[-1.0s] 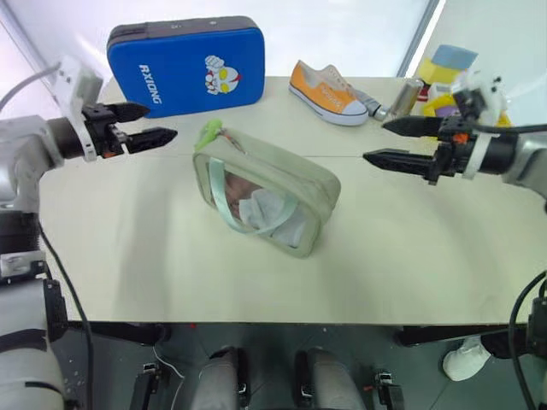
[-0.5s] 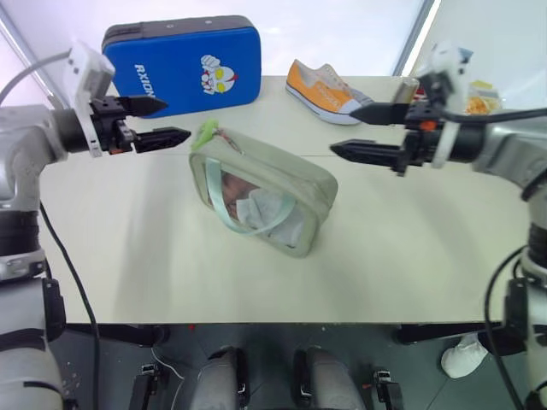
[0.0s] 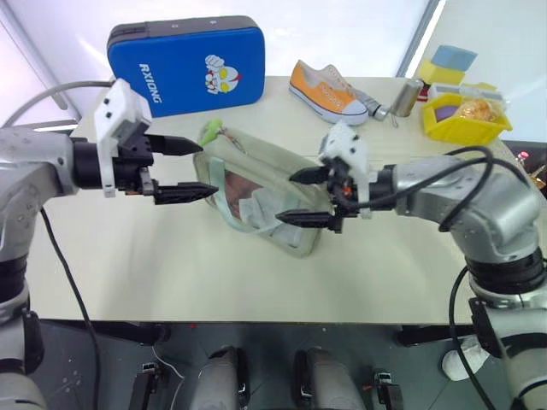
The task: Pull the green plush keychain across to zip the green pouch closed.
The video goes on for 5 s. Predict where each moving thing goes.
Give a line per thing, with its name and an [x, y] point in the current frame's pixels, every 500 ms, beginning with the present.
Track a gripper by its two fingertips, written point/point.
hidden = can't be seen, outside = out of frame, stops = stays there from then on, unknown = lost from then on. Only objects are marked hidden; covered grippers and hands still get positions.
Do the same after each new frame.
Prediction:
green zip pouch: [265, 191] [266, 184] [273, 180] [275, 181] [281, 183] [279, 182] [277, 181] [275, 181] [274, 179] [275, 179] [279, 180]
green plush keychain: [210, 133] [201, 143] [204, 147] [204, 149] [210, 150] [209, 146] [227, 143] [250, 143] [260, 141] [259, 142] [263, 144]
left gripper: [203, 149]/[219, 189] [200, 138]/[218, 177] [207, 132]/[227, 170] [173, 123]/[198, 153] [171, 116]/[195, 138] [200, 130]/[208, 142] [204, 117]/[213, 134] [204, 98]/[220, 130] [202, 149]/[218, 182] [208, 163]/[212, 168] [212, 166]/[217, 171]
right gripper: [289, 178]/[274, 216] [304, 173]/[291, 187] [313, 164]/[303, 182] [341, 159]/[335, 189] [333, 178]/[324, 188] [331, 177]/[321, 187] [329, 175]/[319, 184] [326, 172]/[316, 181] [324, 170]/[315, 179] [324, 170]/[315, 179] [278, 134]/[271, 167]

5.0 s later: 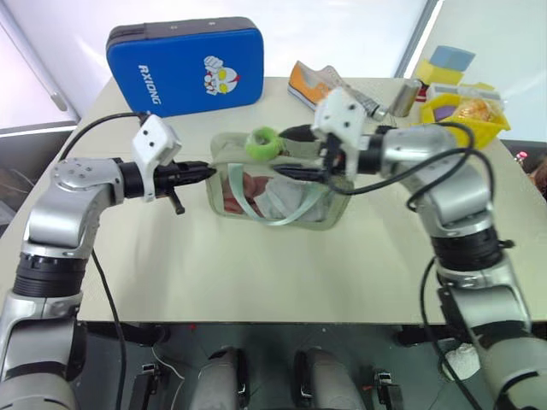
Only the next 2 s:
green plush keychain: [263, 144] [263, 143] [367, 100] hidden hidden
left gripper: [212, 166]/[217, 171] [214, 167]/[219, 172] [215, 168]/[220, 173] [222, 173]/[227, 178] [208, 154]/[225, 178]
right gripper: [278, 134]/[271, 167] [264, 139]/[256, 150] [366, 102]/[358, 108] [352, 170]/[348, 177] [385, 150]/[361, 168]

